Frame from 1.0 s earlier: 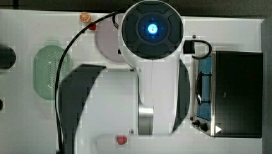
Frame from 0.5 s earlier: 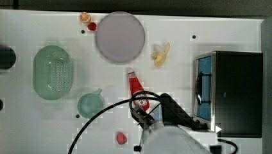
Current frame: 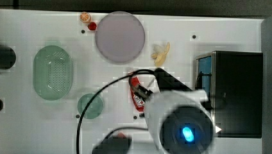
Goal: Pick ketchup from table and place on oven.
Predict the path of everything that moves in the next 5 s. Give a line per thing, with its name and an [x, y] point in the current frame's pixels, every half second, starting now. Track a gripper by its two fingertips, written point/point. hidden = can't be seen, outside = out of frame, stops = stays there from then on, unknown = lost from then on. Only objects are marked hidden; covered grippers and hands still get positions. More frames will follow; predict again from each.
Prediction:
red ketchup bottle: [138, 91] [138, 91] [138, 91] [138, 90] [136, 87] [135, 81] [145, 74] [182, 62] hidden hidden hidden
gripper: [167, 108]/[144, 92] [151, 106]/[131, 103] [149, 95]/[130, 95] [149, 99]/[132, 100] [143, 97]/[130, 98] [145, 95]/[130, 97] [153, 94]/[134, 95] [187, 75]/[167, 73] [241, 92]/[224, 84] [260, 104]/[245, 95] [258, 96]/[239, 84]

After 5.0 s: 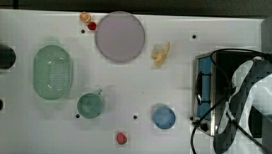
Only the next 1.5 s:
gripper: [258, 95]/[238, 83] [253, 90]/[232, 77] [210, 77]/[186, 64] [151, 87]/[122, 69]

